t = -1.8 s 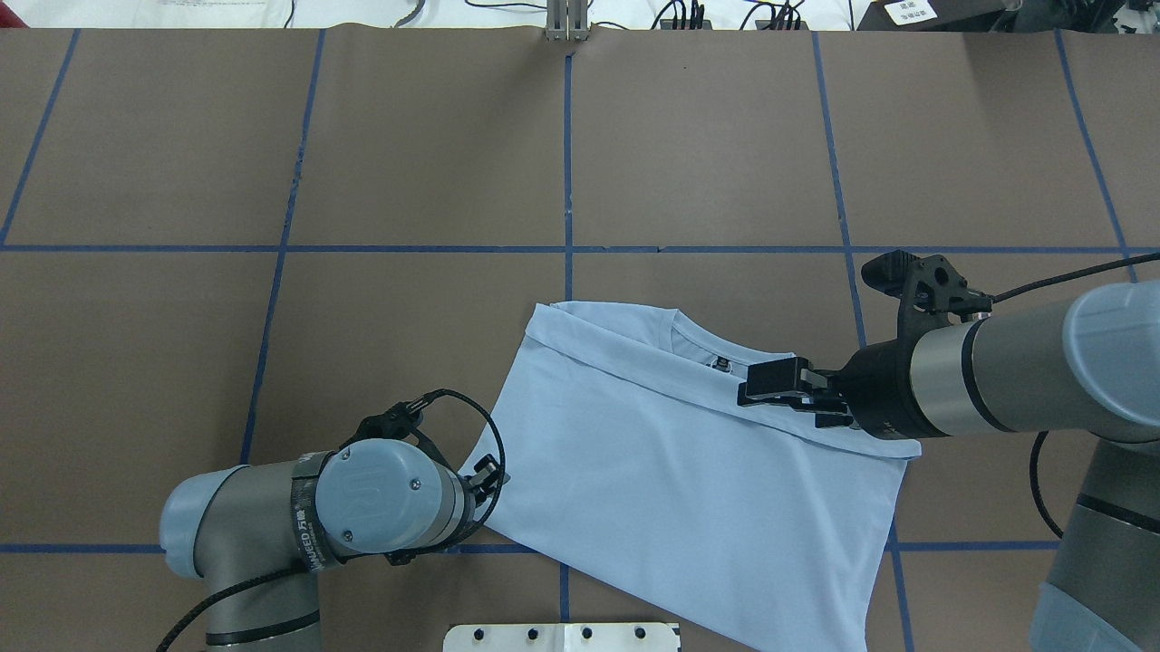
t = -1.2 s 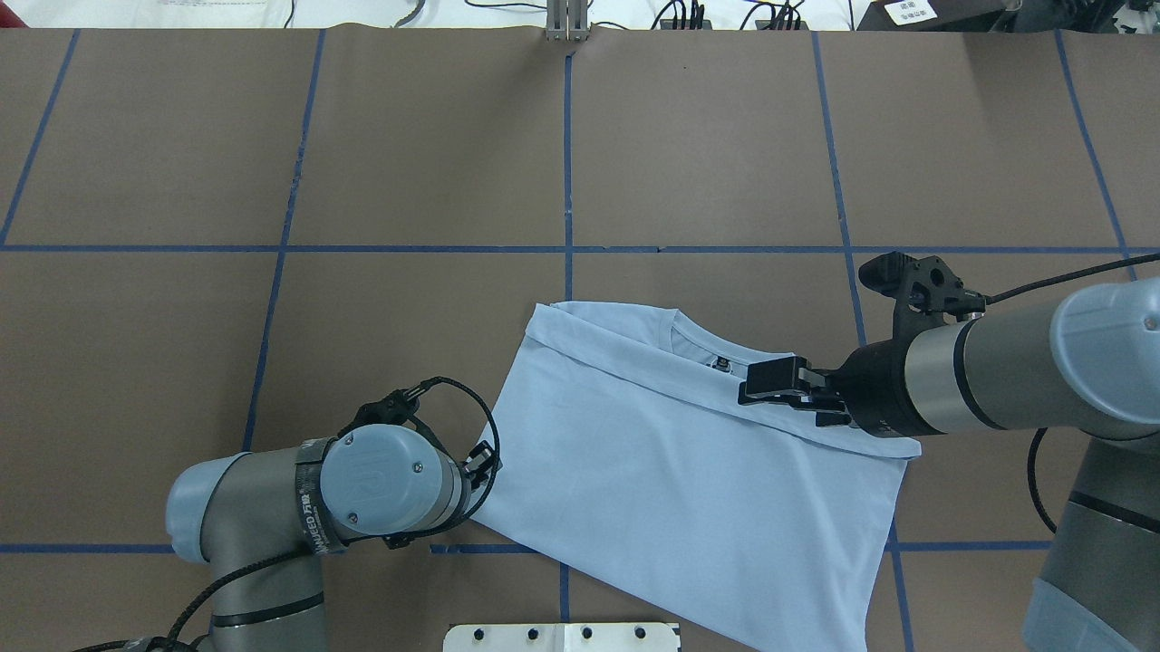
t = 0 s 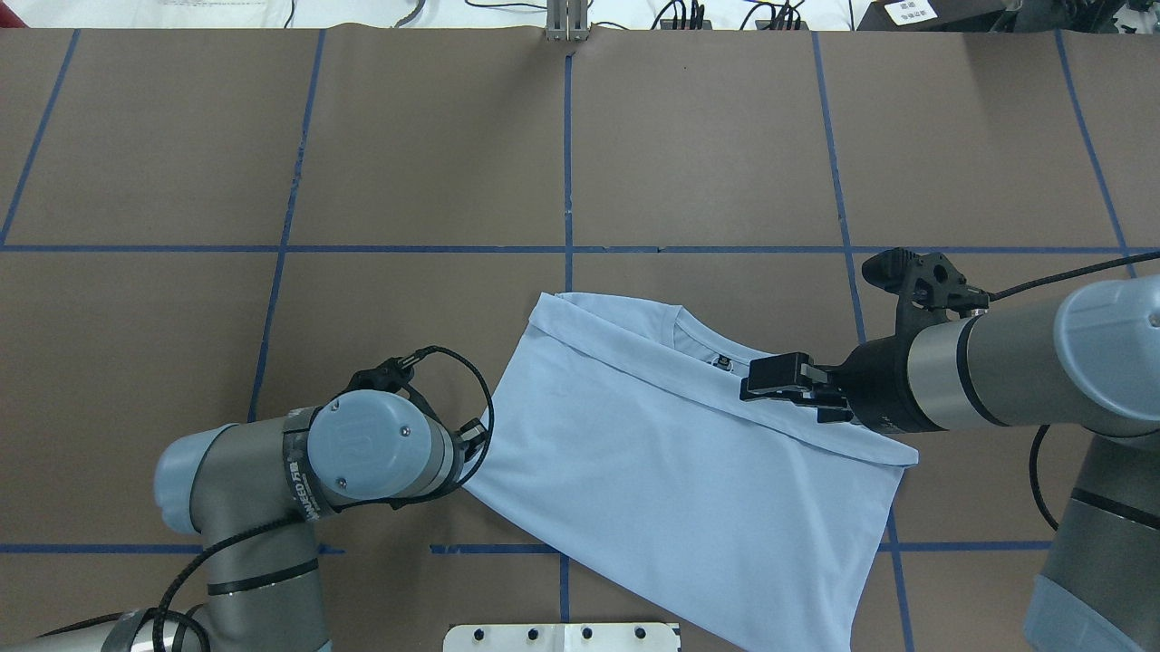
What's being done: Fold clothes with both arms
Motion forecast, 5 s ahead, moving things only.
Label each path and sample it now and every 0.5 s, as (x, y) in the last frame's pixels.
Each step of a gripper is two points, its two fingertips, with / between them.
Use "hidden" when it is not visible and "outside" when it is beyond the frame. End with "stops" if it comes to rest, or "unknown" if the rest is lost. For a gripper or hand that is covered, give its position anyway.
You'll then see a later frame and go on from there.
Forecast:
light blue folded T-shirt: (683, 473) (647, 443) (606, 394) (590, 374) (580, 351) (571, 328) (564, 310) stops
robot's left gripper: (453, 464)/(454, 464) (429, 369)/(430, 368) (430, 257)/(431, 256) (460, 185)/(461, 185) (463, 141)/(464, 141) (454, 128)/(480, 116) (429, 151)/(484, 126) (396, 195)/(457, 171) (391, 230)/(455, 207) (400, 247)/(464, 223) (404, 249)/(467, 225)
robot's right gripper: (743, 391)/(814, 412) (745, 388)/(815, 409) (748, 381)/(819, 402) (749, 380)/(819, 402) (749, 381)/(819, 403) (749, 382)/(819, 404) (727, 377)/(798, 395) (645, 386)/(720, 382) (600, 432)/(668, 406) (612, 448)/(669, 417) (626, 459)/(667, 435)

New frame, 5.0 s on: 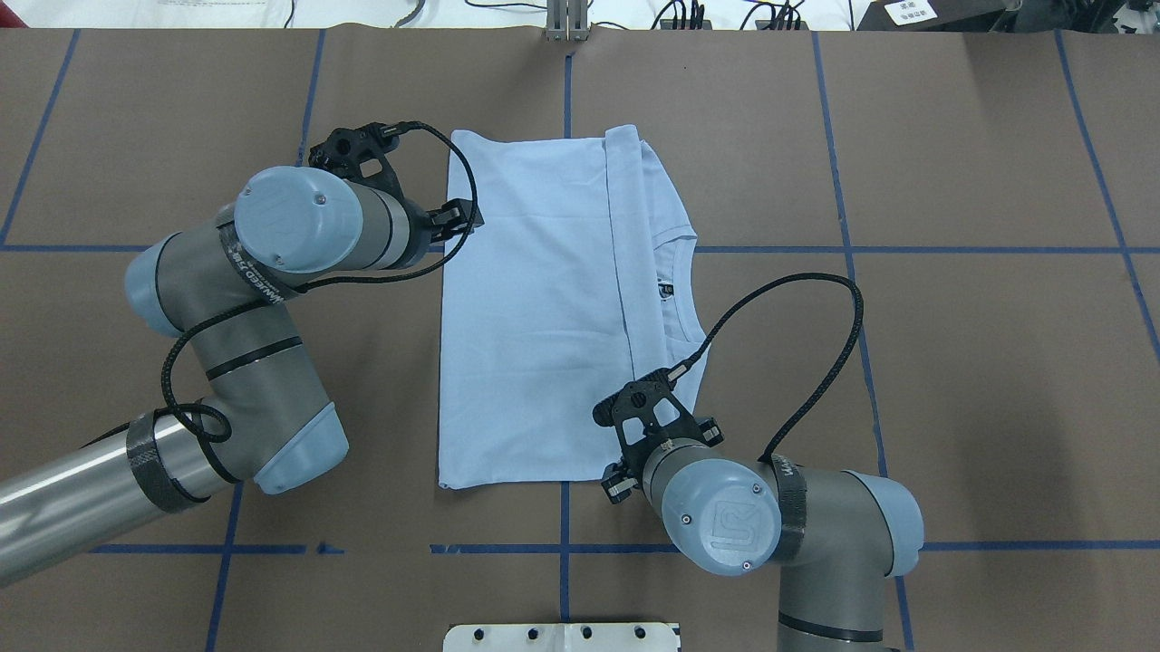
light blue folded T-shirt: (564, 310) (564, 310) (564, 310) (564, 310) (564, 310) (564, 310) (571, 315) (590, 326) stops
robot's right gripper: (625, 459)/(668, 434) (637, 454)/(662, 438) (640, 452)/(659, 440) (644, 455)/(662, 443) (655, 446)/(656, 445) (657, 437)/(657, 437) (701, 436)/(702, 436) (738, 439)/(740, 438) (715, 409)/(748, 394) (658, 382)/(723, 352) (673, 375)/(732, 341)

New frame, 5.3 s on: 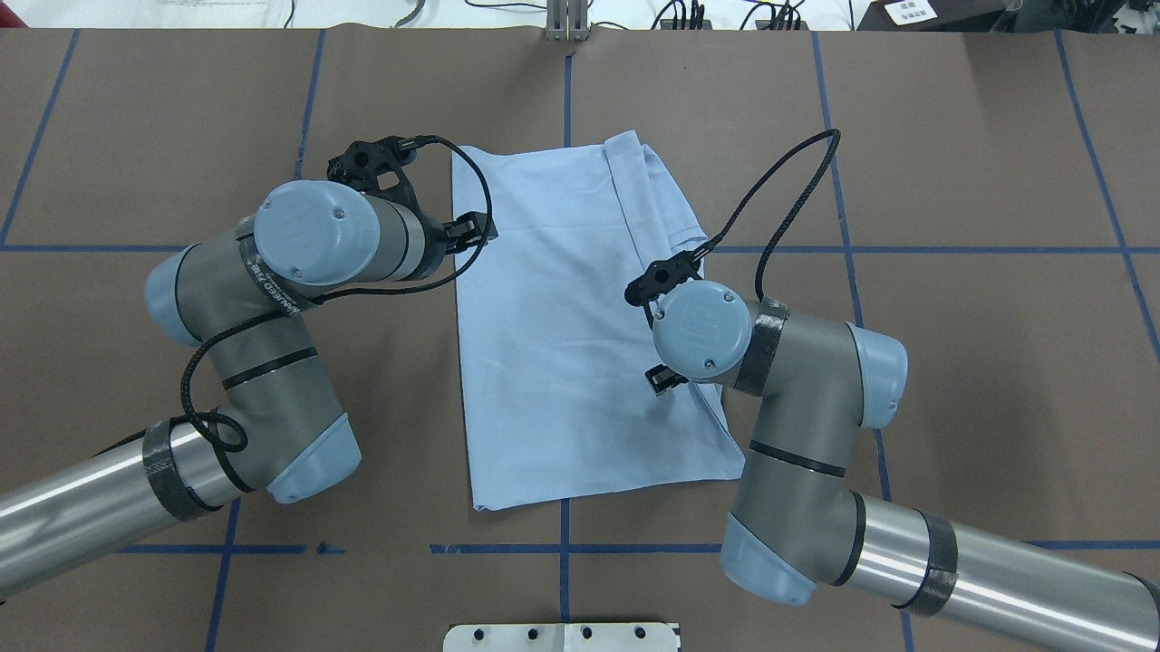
robot's left gripper: (417, 260)/(481, 237) (418, 260)/(481, 237) (420, 259)/(483, 236) (422, 259)/(485, 237) (429, 263)/(492, 240) (433, 263)/(496, 240) (436, 263)/(499, 240) (437, 268)/(501, 245) (438, 270)/(502, 247) stops
robot's right gripper: (677, 377)/(735, 342) (684, 380)/(741, 346) (688, 381)/(745, 347) (692, 377)/(748, 342) (732, 339)/(788, 303) (744, 283)/(803, 248) (676, 260)/(733, 226) (663, 265)/(716, 233) (674, 262)/(727, 230) (711, 230)/(764, 197) (699, 208)/(753, 175)

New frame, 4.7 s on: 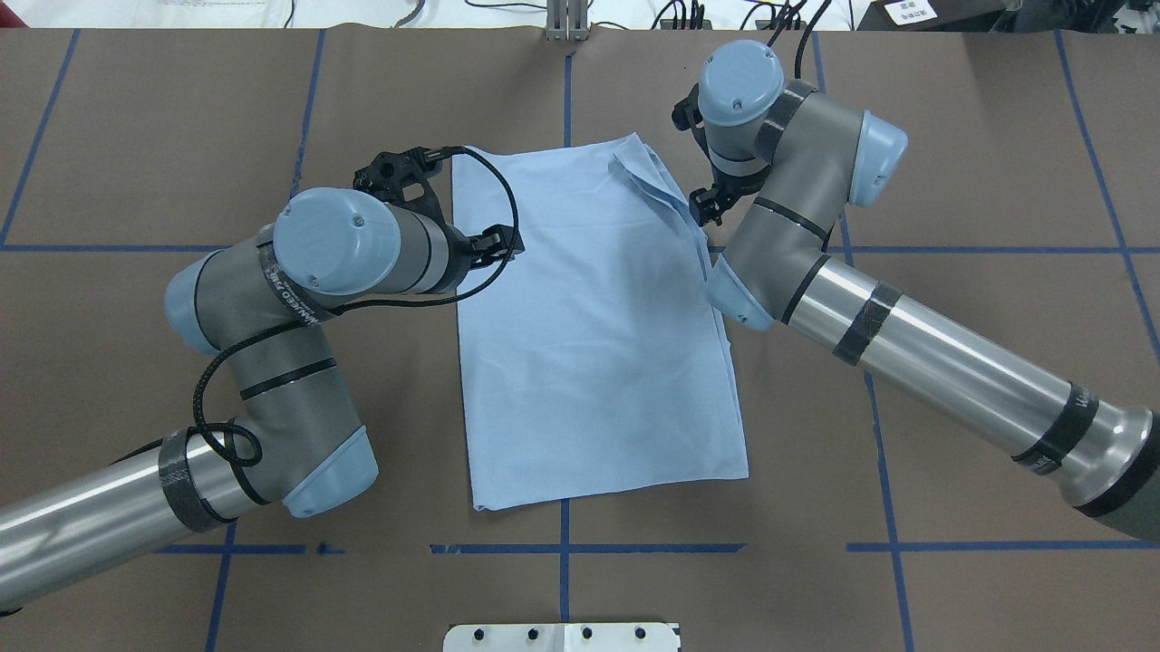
light blue folded T-shirt: (591, 326) (591, 326) (591, 326) (591, 326) (596, 320) (620, 290) stops
robot's left gripper: (444, 274)/(508, 251) (444, 274)/(508, 251) (453, 265)/(520, 241) (456, 262)/(523, 238) (455, 262)/(523, 238) (456, 262)/(524, 238) (454, 264)/(522, 240) (452, 298)/(519, 272) (459, 395)/(522, 360) (481, 441)/(538, 407) (489, 441)/(540, 410)
robot's right gripper: (717, 220)/(770, 187) (679, 201)/(733, 168) (642, 201)/(693, 169) (637, 200)/(688, 169) (668, 181)/(719, 151) (722, 137)/(775, 110) (701, 114)/(757, 89) (697, 132)/(756, 110) (754, 208)/(819, 198) (771, 283)/(842, 288) (767, 301)/(839, 307)

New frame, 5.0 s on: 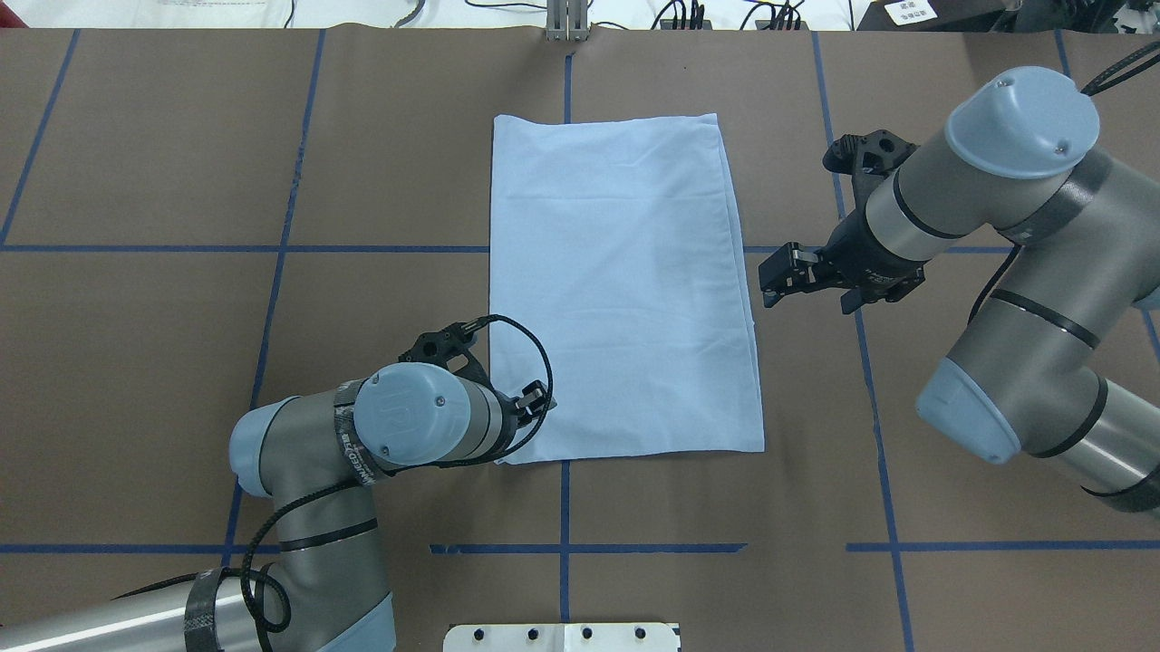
robot's left gripper: (489, 441)/(540, 410) (486, 446)/(536, 417) (501, 451)/(535, 431) (516, 442)/(518, 441) (504, 444)/(506, 443) stops
robot's right gripper: (767, 301)/(839, 307) (762, 306)/(833, 311) (761, 307)/(832, 312) (759, 310)/(830, 315) (707, 347)/(778, 358) (660, 411)/(728, 434) (665, 437)/(729, 469) (677, 439)/(738, 475) (667, 428)/(726, 464) stops

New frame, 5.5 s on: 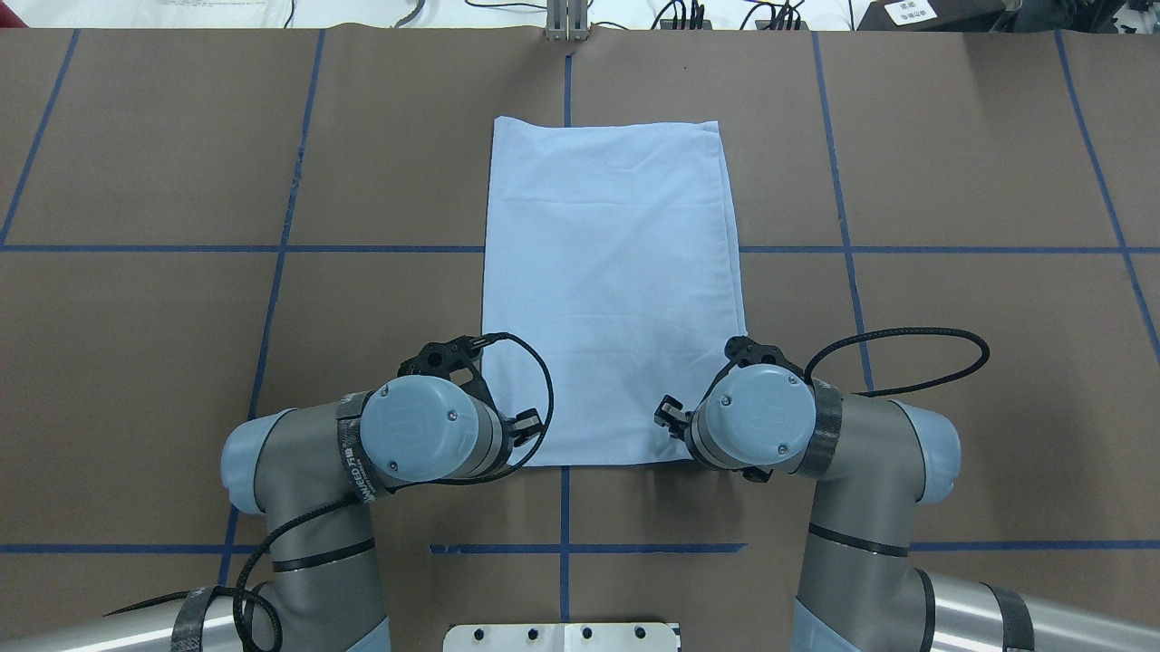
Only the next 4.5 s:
light blue folded T-shirt: (613, 297) (613, 297) (613, 297) (613, 297) (613, 297) (613, 297) (613, 297) (610, 307) (601, 336) (596, 353)
robot's left gripper: (504, 445)/(506, 445) (505, 445)/(506, 444) (506, 445)/(507, 444) (507, 444)/(509, 443) (507, 444)/(509, 443) (508, 445)/(510, 444) (508, 444)/(510, 443) (509, 444)/(511, 443) (511, 457)/(513, 456) (489, 533)/(491, 532)
robot's right gripper: (676, 431)/(728, 463) (678, 440)/(703, 455) (687, 444)/(689, 445) (673, 427)/(707, 448) (665, 419)/(724, 456) (669, 421)/(726, 457) (680, 430)/(706, 447) (677, 428)/(680, 430) (668, 431)/(672, 433) (654, 501)/(658, 503)

